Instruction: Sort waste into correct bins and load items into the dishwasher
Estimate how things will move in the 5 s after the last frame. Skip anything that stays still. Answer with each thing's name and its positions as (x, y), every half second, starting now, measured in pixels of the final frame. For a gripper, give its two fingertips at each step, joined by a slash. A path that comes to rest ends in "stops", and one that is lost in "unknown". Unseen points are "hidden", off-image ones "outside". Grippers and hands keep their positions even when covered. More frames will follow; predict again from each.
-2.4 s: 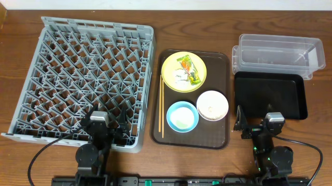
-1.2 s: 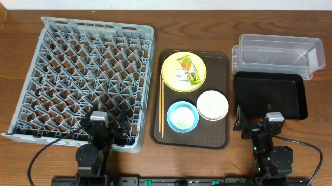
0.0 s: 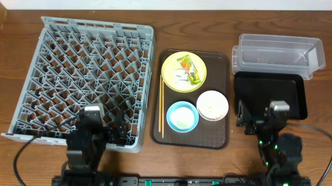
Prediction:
crumpled white tissue: (181, 77) (181, 77) (181, 77) (181, 76) (202, 61) (231, 42) (240, 50) (249, 57) (255, 64) stops
green and orange snack wrapper: (189, 70) (189, 70) (189, 70) hidden hidden (193, 69) (193, 69) (193, 69) (193, 69) (193, 69) (195, 65)
left gripper: (86, 108)/(121, 110) (88, 118)/(120, 119) stops
right gripper: (241, 101)/(272, 101) (230, 87)/(260, 86) (199, 75)/(221, 74) (183, 78)/(195, 74) (198, 67)/(206, 63) (223, 51)/(230, 48) (212, 59)/(222, 56) (202, 67)/(215, 63) (192, 73)/(206, 70) (191, 73)/(203, 70) (192, 70)/(200, 68)

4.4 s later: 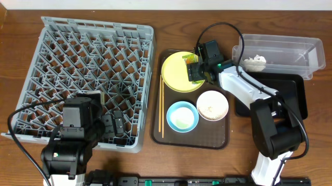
green and orange snack wrapper: (193, 69) (193, 69) (204, 50) (222, 39) (258, 56) (259, 57) stops
pinkish white bowl: (212, 105) (212, 105) (212, 105) (212, 105) (212, 105) (212, 105) (212, 105) (212, 105) (213, 105) (214, 104) (222, 94)
right gripper: (191, 73)/(204, 70) (189, 73)/(198, 70) (202, 59)/(208, 56) (220, 48)/(225, 47) (254, 51)/(260, 53) (245, 61)/(260, 66) (218, 102)/(237, 100) (209, 118)/(223, 110) (209, 118)/(219, 112) (209, 116)/(215, 112) (213, 102)/(219, 100)

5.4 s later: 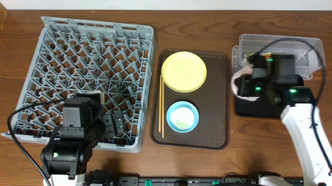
pinkish white bowl: (247, 84) (247, 88) (255, 89) (268, 90) (283, 92) (262, 86) (232, 70) (201, 61) (187, 70) (184, 70) (184, 70)
rice food scraps: hidden hidden hidden (261, 105) (271, 102) stops
right gripper: (235, 82)/(239, 85) (242, 82)/(246, 86) (257, 82)/(259, 86) (275, 82)/(276, 87) (292, 85)/(291, 89) (268, 79)/(268, 84) (229, 72)/(232, 75) (193, 74)/(197, 72) (183, 84)/(190, 80) (187, 95)/(199, 89) (192, 111)/(202, 106)

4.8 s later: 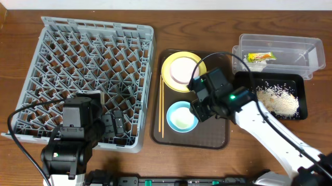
white cup: (182, 118) (188, 115) (183, 97) (178, 82) (175, 80) (175, 80) (169, 80) (163, 79) (110, 95) (98, 113) (99, 112)
left gripper: (89, 120)/(119, 121) (89, 120)/(119, 121) (128, 99)/(143, 100) (162, 82)/(166, 83) (177, 81)/(180, 83) (181, 82)/(185, 84) (174, 80)/(178, 83) (166, 78)/(171, 83) (106, 90)/(118, 99) (91, 111)/(107, 113) (92, 109)/(108, 110)
right gripper: (194, 111)/(205, 104) (190, 113)/(196, 110) (187, 94)/(191, 93) (184, 78)/(187, 80) (183, 75)/(185, 78) (187, 75)/(188, 78) (195, 75)/(197, 77) (202, 74)/(205, 76) (215, 85)/(219, 86) (223, 89)/(227, 89) (223, 89)/(227, 89)

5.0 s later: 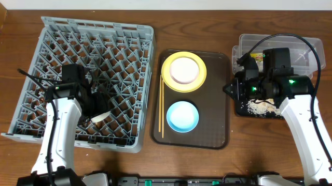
white cup: (99, 112) (91, 115) (95, 121) stops
light blue bowl: (183, 117) (183, 117) (183, 117) (183, 117) (183, 117) hidden (183, 117) (183, 117) (183, 116) (171, 97) (139, 77)
left gripper: (92, 109)/(108, 110) (85, 112)/(101, 113) (86, 115)/(106, 116) (88, 110)/(115, 111) (134, 103)/(155, 112) (175, 109)/(191, 125) (183, 116)/(196, 131) (185, 118)/(196, 130) (188, 121)/(195, 130) (174, 103)/(179, 108) (139, 76)/(143, 77)
right gripper: (223, 89)/(227, 89) (223, 89)/(227, 89) (223, 89)/(227, 89) (229, 91)/(239, 92) (239, 93)/(259, 93) (249, 94)/(274, 95) (252, 95)/(278, 96) stops

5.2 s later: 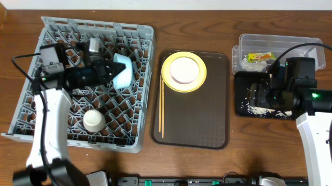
pinkish white bowl: (184, 70) (184, 70) (184, 70) (184, 70) (184, 70) (184, 70) (184, 70) (184, 70) (184, 71) (182, 66) (175, 55)
light blue bowl: (123, 71) (105, 72) (106, 70) (107, 70) (108, 71) (104, 76) (100, 80) stops
left gripper: (122, 67)/(126, 66) (101, 66)/(104, 64) (100, 65)/(103, 63) (101, 65)/(105, 63) (108, 66)/(111, 63) (116, 68)/(121, 66) (124, 71)/(131, 68) (155, 73)/(166, 81) (183, 76)/(195, 90) (185, 74)/(191, 81) (183, 63)/(188, 67)

